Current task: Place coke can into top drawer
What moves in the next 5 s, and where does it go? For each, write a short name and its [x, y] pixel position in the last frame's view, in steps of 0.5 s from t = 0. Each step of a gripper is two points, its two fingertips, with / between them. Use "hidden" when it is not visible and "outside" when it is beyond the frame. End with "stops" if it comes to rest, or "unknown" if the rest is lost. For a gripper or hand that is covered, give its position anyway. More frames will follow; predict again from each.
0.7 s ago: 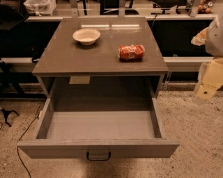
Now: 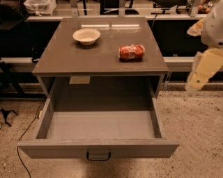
red coke can: [131, 52] [131, 52] [131, 52] [131, 52] [131, 52] [131, 52] [131, 52] [131, 53] [131, 55] [132, 57] [136, 52]
robot gripper with yellow fingers: [191, 91]/[188, 85] [173, 73]/[171, 66] [155, 55]/[154, 47] [141, 56]/[141, 45] [131, 59]/[132, 47] [124, 61]/[126, 48] [121, 65]/[124, 51] [120, 67]/[123, 54] [121, 65]/[123, 55] [121, 65]/[123, 56] [124, 60]/[125, 52]

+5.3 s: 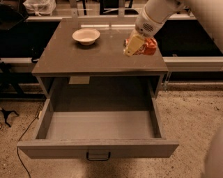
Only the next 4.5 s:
red coke can: [140, 47] [137, 58] [133, 69] [127, 86] [121, 104] [117, 112] [113, 121] [116, 121] [119, 122] [121, 120]
robot gripper with yellow fingers: [127, 55]/[127, 47] [124, 64]/[124, 56] [122, 73]/[122, 65] [115, 89]/[116, 81] [109, 105]/[110, 97] [105, 112]/[107, 105] [101, 120]/[103, 112] [104, 119]/[105, 112] [107, 119]/[107, 112] [109, 118]/[110, 111]

